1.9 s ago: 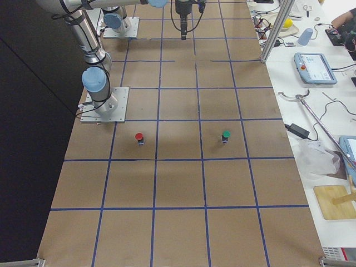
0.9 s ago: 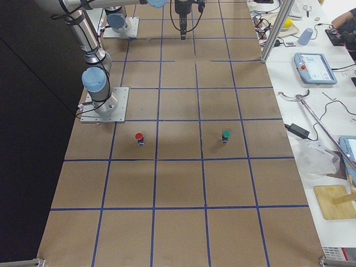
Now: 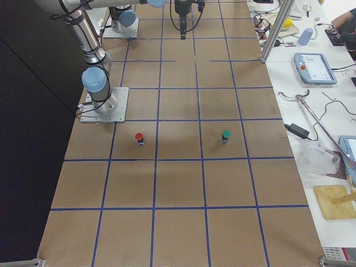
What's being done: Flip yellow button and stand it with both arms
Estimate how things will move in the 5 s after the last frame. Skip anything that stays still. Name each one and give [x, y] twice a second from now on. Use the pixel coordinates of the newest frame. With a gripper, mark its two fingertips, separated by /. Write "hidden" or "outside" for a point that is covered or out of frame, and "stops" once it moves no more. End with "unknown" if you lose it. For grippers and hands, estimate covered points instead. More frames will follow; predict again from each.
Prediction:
robot's left gripper: outside/[179, 1] [186, 2]/[178, 6] [187, 5]/[179, 9] [187, 7]/[180, 10] [185, 8]/[181, 9] [185, 6]/[182, 7] [184, 7]/[182, 7] [180, 8]/[179, 5] [180, 6]/outside [178, 3]/outside [179, 3]/outside
robot's right gripper: [183, 29]/[183, 40] [184, 29]/[184, 40] [183, 29]/[183, 39] [183, 28]/[183, 39] [183, 28]/[183, 39] [183, 28]/[183, 39] [185, 29]/[184, 40] [187, 28]/[185, 41] [184, 29]/[179, 44] [188, 20]/[176, 33] [192, 8]/[177, 17]

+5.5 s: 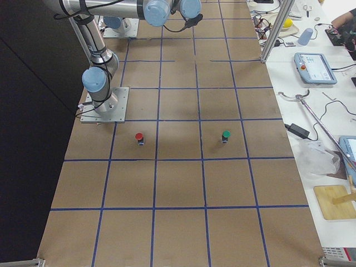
yellow push button: hidden hidden hidden hidden hidden [180, 32] [179, 57] [178, 87] [179, 109] [181, 122] [182, 136]
robot's left gripper: [180, 2]/outside [180, 2]/outside [180, 2]/outside [179, 4]/outside [178, 4]/outside [177, 4]/outside [183, 12]/[178, 4] [186, 11]/[182, 8] [189, 1]/[187, 3] outside/[192, 1] outside/[192, 2]
robot's right gripper: outside/[174, 7] outside/[172, 2] outside/[174, 1] outside outside/[177, 4] [182, 23]/[179, 29] [176, 47]/[178, 53] [175, 84]/[180, 88] [177, 113]/[183, 113] [180, 132]/[186, 129] [179, 139]/[184, 135]

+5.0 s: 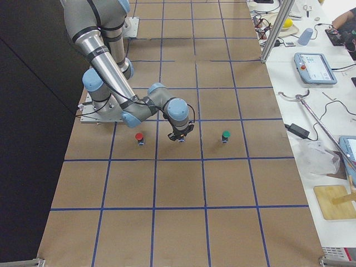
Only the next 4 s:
robot's right gripper: [179, 139]/[184, 136] [177, 142]/[187, 136] [181, 135]/[197, 129] [187, 109]/[205, 106] [189, 76]/[207, 78] [186, 51]/[202, 55] [189, 37]/[200, 46] [191, 33]/[194, 44] [193, 32]/[193, 43]

